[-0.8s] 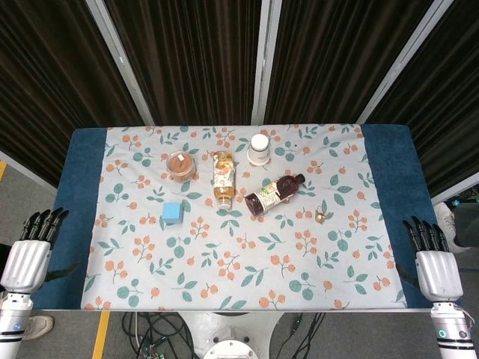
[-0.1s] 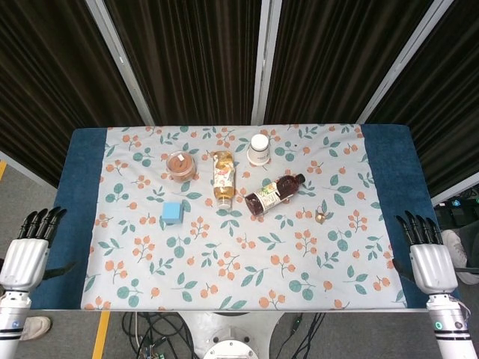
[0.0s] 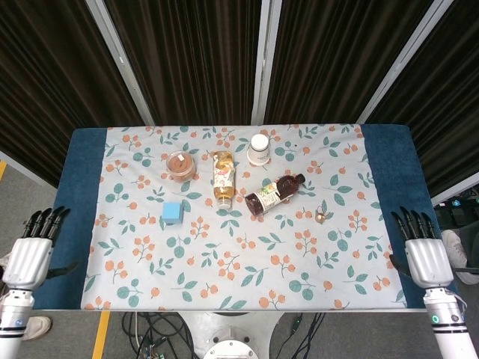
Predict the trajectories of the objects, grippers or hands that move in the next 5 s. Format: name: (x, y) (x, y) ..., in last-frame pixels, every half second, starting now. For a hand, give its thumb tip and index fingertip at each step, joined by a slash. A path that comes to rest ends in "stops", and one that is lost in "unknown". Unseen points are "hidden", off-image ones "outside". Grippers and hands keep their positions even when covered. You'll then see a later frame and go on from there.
small golden bell: (320, 217) (320, 217) (320, 217) (320, 217) (320, 217) (320, 217) (320, 217) (320, 217) (319, 216) (322, 211) (339, 201)
right robot hand: (390, 255)/(391, 212) (356, 236)/(341, 197) (334, 228)/(317, 194) (330, 225)/(317, 201) (326, 221)/(317, 206) (324, 218)/(317, 207) (322, 215)/(317, 208) (320, 214)/(317, 208) (320, 212)/(317, 207) (326, 210)/(324, 205) (343, 201)/(339, 195)

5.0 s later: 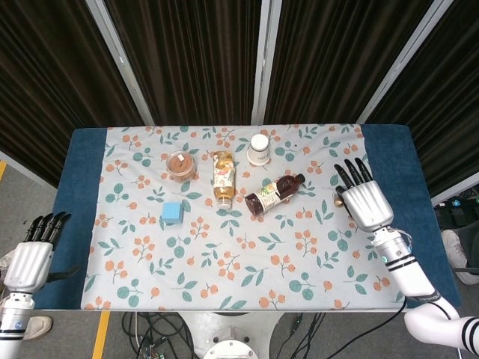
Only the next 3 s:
small golden bell: (339, 201) (345, 209) (349, 219) (342, 222) (330, 223) (323, 223) (323, 223)
right robot hand: (343, 201)/(339, 195) (348, 209)/(345, 203) (353, 219)/(350, 212) (347, 222)/(344, 216) (332, 221)/(329, 215) (323, 220)/(319, 214) (323, 220)/(319, 213)

